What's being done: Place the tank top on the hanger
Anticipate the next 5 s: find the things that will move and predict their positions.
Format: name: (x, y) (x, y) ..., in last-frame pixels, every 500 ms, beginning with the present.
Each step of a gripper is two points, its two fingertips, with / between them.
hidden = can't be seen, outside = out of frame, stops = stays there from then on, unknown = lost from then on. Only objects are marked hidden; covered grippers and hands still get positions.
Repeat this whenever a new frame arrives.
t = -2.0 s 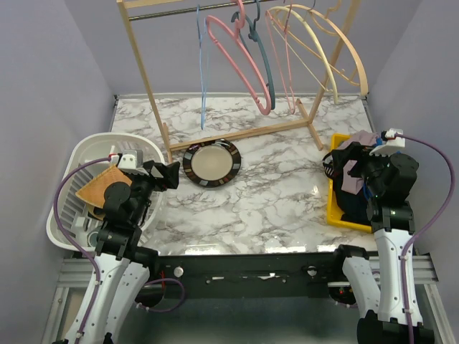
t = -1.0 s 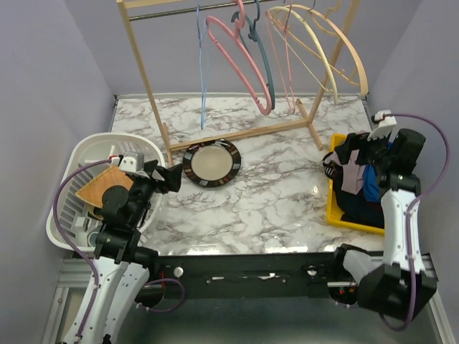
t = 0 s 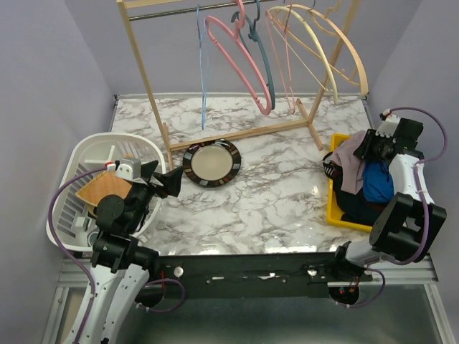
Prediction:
mauve tank top: (353, 159) (357, 152) (366, 141) (360, 144) (334, 159) (296, 183) (278, 205) stops
robot's left gripper: (158, 160)/(182, 165) (159, 160)/(183, 165) (160, 160)/(183, 166) (160, 160)/(183, 166) (161, 160)/(184, 166) (165, 161)/(188, 167) (185, 163)/(204, 174) (227, 193)/(241, 207) (275, 204)/(301, 210) (277, 208)/(298, 209) (276, 207)/(287, 207)
robot's right gripper: (354, 152)/(362, 154) (371, 140)/(371, 140) (390, 110)/(390, 110) (387, 107)/(387, 107) (354, 126)/(355, 125) (304, 164)/(305, 162) (294, 183)/(306, 169) (301, 176)/(316, 163) (301, 174)/(317, 162) stops

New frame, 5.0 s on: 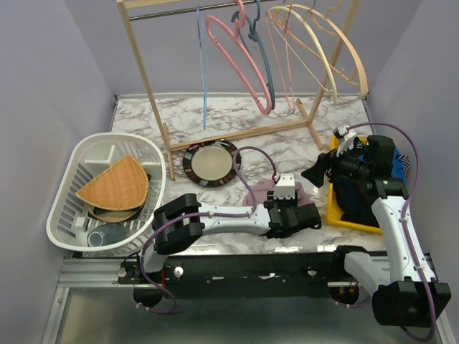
mauve tank top: (278, 205) (278, 205) (276, 205) (267, 207) (263, 208) stops
robot's left gripper: (276, 207)/(287, 207) (271, 207)/(271, 207) (249, 206)/(249, 206) (234, 205)/(234, 205) (247, 197)/(247, 197) (253, 202)/(253, 202) (258, 201)/(258, 201) (259, 201)/(259, 201) (260, 202)/(260, 202) (262, 202)/(262, 202) (258, 207)/(258, 207)
robot's right gripper: (302, 172)/(319, 162) (302, 172)/(319, 162) (299, 176)/(314, 164) (296, 184)/(307, 170) (290, 198)/(295, 178) (283, 210)/(284, 187) (279, 210)/(280, 189) (279, 208)/(280, 189) (279, 208)/(280, 189) (279, 208)/(280, 190) (277, 200)/(279, 183)

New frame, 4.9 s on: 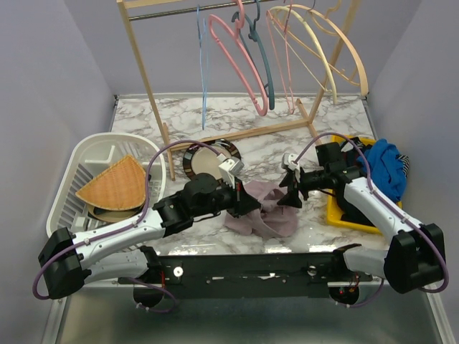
mauve tank top: (263, 209) (264, 212) (264, 212) (264, 212) (264, 214) (265, 215) (266, 216) (266, 216) (266, 216) (268, 214) (272, 208)
robot's left gripper: (261, 204)/(261, 204) (252, 213)/(252, 213) (252, 211)/(252, 211) (248, 208)/(250, 209) (243, 207)/(250, 209) (236, 206)/(250, 211) (229, 207)/(248, 213) (228, 213)/(245, 220) (225, 218)/(244, 226) (226, 218)/(248, 227) (236, 217)/(243, 220)
robot's right gripper: (277, 203)/(279, 186) (274, 200)/(276, 188) (275, 196)/(275, 196) (277, 189)/(277, 189) (280, 188)/(280, 188) (280, 190)/(280, 190) (279, 197)/(281, 189) (275, 202)/(278, 190) (273, 196)/(273, 196) (277, 188)/(277, 188) (298, 173)/(298, 173)

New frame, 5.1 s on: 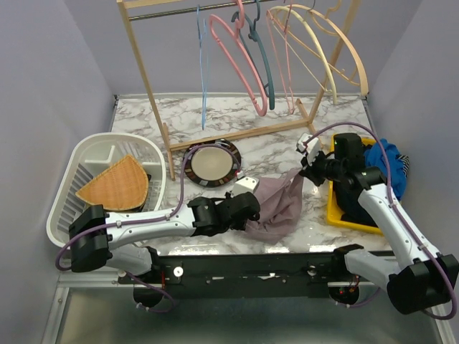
mauve tank top: (273, 207) (275, 205) (273, 202) (274, 198) (288, 176) (270, 204) (264, 206) stops
robot's left gripper: (240, 215)/(245, 218) (248, 202)/(254, 205) (260, 220)/(276, 228) (272, 202)/(272, 202) (271, 139)/(271, 139) (242, 181)/(242, 181) (232, 189)/(253, 197) (217, 146)/(242, 155) (180, 96)/(209, 95) (194, 91)/(214, 91) (203, 83)/(203, 83)
robot's right gripper: (299, 172)/(299, 172) (306, 168)/(306, 168) (305, 169)/(305, 169) (309, 169)/(309, 169) (341, 138)/(341, 138) (300, 182)/(300, 182) (284, 194)/(292, 179) (289, 194)/(298, 174) stops

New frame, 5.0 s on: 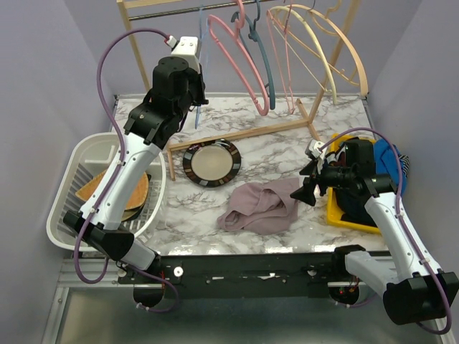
light blue wire hanger: (202, 69) (199, 59) (196, 61) (193, 110) (195, 156) (224, 184) (257, 208) (268, 208) (285, 207) (298, 205) (301, 204)
teal plastic hanger: (257, 54) (259, 54) (247, 55) (247, 54) (247, 53) (247, 53) (248, 54) (248, 54) (249, 55) stops
robot's left gripper: (203, 84)/(203, 84) (199, 77)/(199, 77) (193, 85)/(193, 85) (181, 129)/(181, 129) (190, 178)/(190, 178) (210, 198)/(210, 198) (241, 218)/(241, 218) (253, 217)/(253, 217) (241, 200)/(252, 209) (221, 204)/(240, 212) (226, 209)/(237, 214)
robot's right gripper: (291, 194)/(299, 173) (291, 194)/(299, 173) (291, 194)/(299, 173) (291, 196)/(299, 174) (290, 201)/(295, 177) (292, 202)/(293, 176) (292, 202)/(290, 175) (291, 206)/(289, 190) (297, 201)/(297, 201) (310, 197)/(310, 197) (309, 199)/(309, 199)

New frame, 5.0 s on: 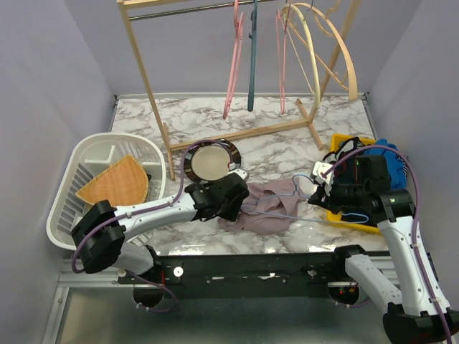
light blue wire hanger: (301, 204) (299, 207) (294, 203) (282, 203) (274, 202) (270, 204) (270, 206) (271, 205) (260, 204) (245, 195) (241, 192)
robot's left gripper: (226, 209)/(236, 214) (228, 212)/(228, 212) (238, 203)/(238, 203) (251, 188)/(251, 188) (248, 181)/(264, 188) (234, 180)/(247, 204) (252, 193)/(259, 212) (247, 209)/(247, 210) (246, 215)/(246, 215) (230, 214)/(230, 214) (230, 213)/(230, 213)
robot's right gripper: (309, 200)/(309, 200) (308, 202)/(308, 202) (302, 198)/(302, 198) (293, 197)/(293, 197) (287, 196)/(287, 196) (287, 197)/(287, 197) (287, 199)/(287, 199) (287, 199)/(287, 199) (286, 201)/(286, 184) (289, 198)/(295, 178) (275, 210)/(280, 195)

